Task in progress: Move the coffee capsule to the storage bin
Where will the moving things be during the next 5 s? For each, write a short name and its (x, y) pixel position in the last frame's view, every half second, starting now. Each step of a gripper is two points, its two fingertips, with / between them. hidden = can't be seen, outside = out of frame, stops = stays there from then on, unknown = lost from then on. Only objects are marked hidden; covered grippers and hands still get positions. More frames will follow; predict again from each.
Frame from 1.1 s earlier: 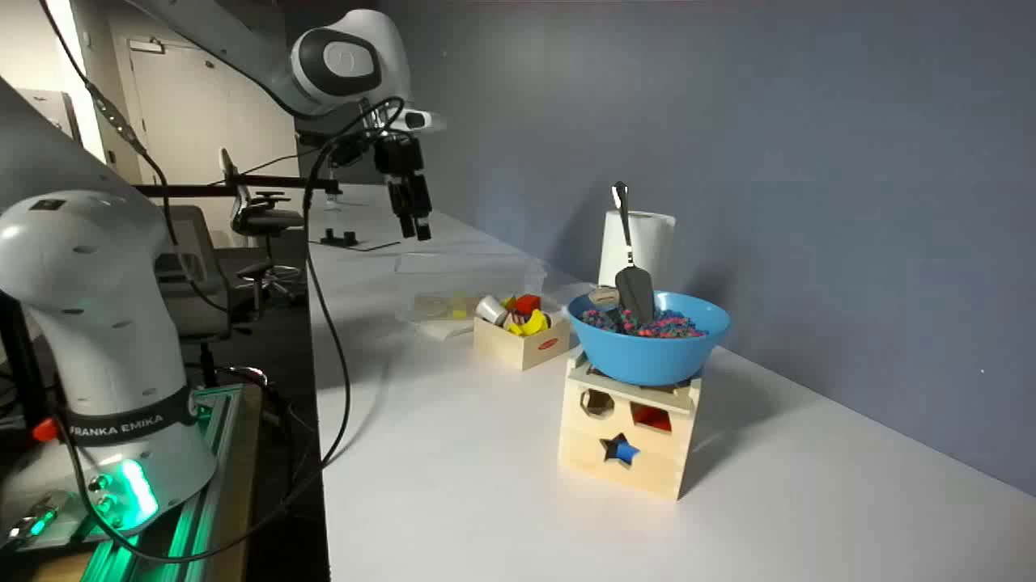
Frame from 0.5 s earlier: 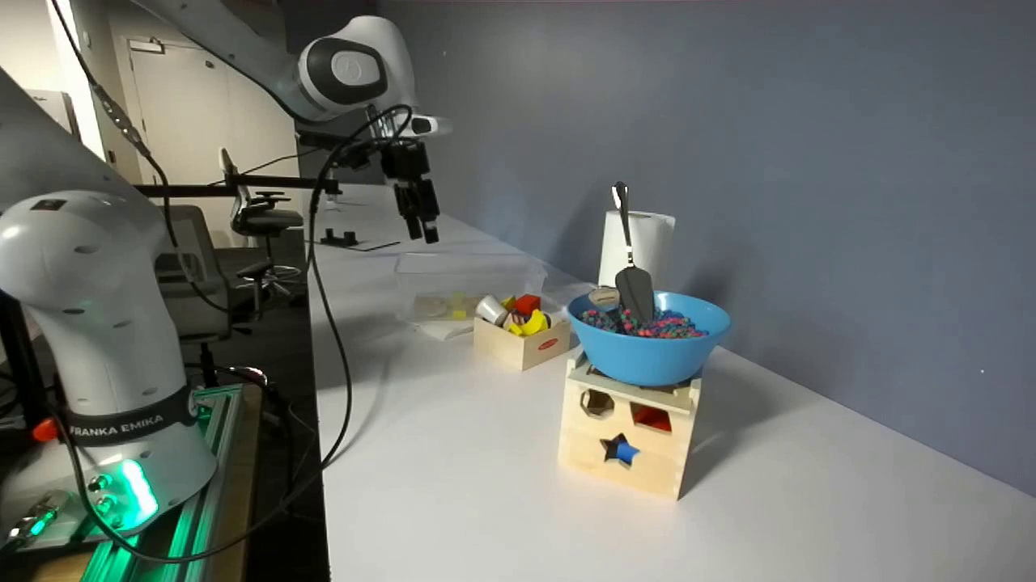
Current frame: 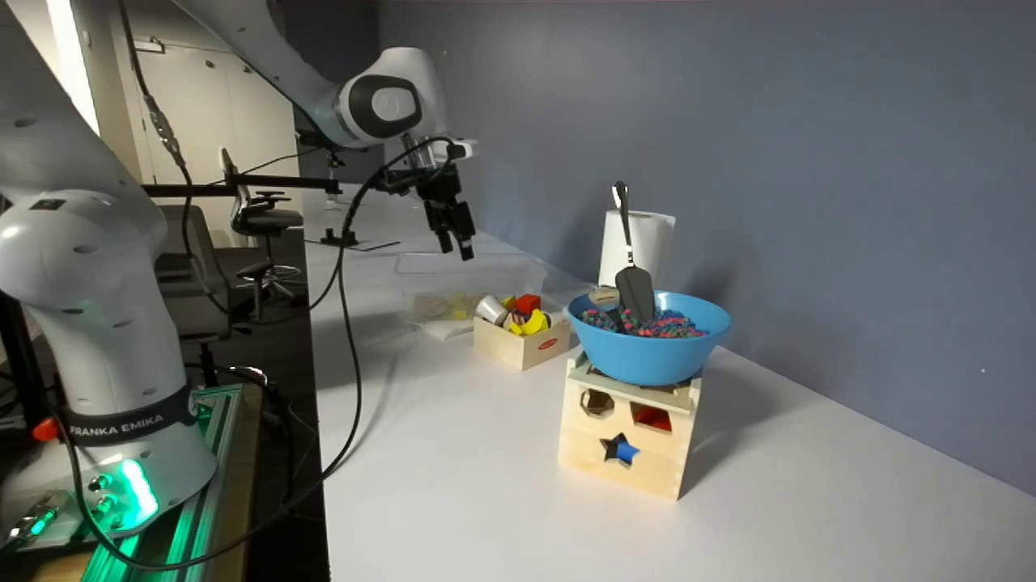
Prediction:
white coffee capsule: (492, 310) (492, 310) (492, 310) (492, 311) (494, 315) (492, 312) (478, 284) (469, 251) (468, 223) (494, 256) (510, 269)
gripper: (467, 258)/(449, 252) (497, 279)/(478, 273) (508, 289)/(497, 287) (512, 294)/(496, 292) (500, 300)/(495, 299) (498, 297)/(497, 297) (488, 275)/(488, 274) (475, 228)/(474, 228) (473, 215)/(473, 214) (499, 250)/(499, 249) (515, 262)/(515, 261)

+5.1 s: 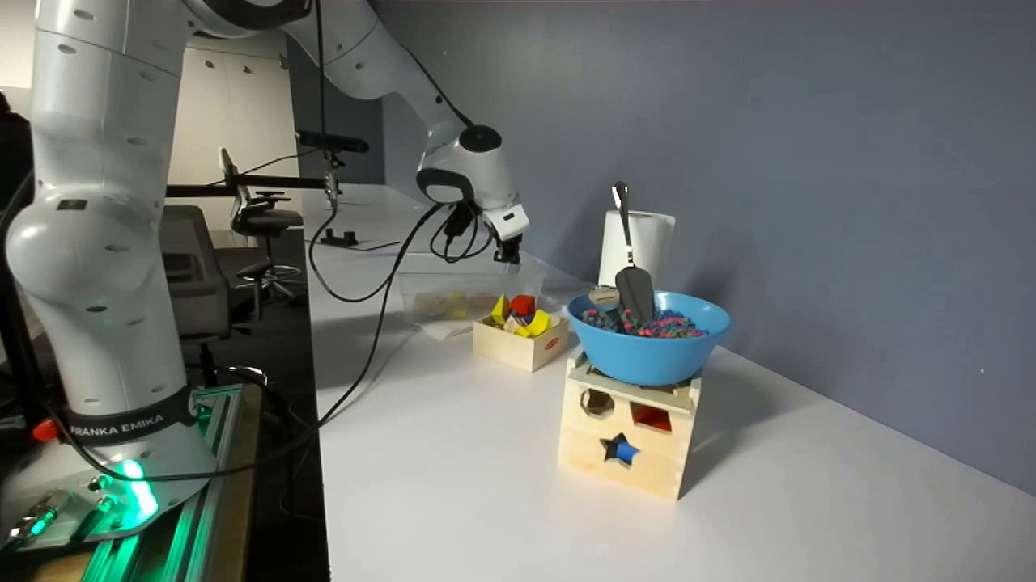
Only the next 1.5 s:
white coffee capsule: (512, 270) (508, 291) stops
gripper: (515, 262)/(516, 262) (520, 263)/(524, 251) (513, 270)/(514, 246) (476, 216)/(466, 198)

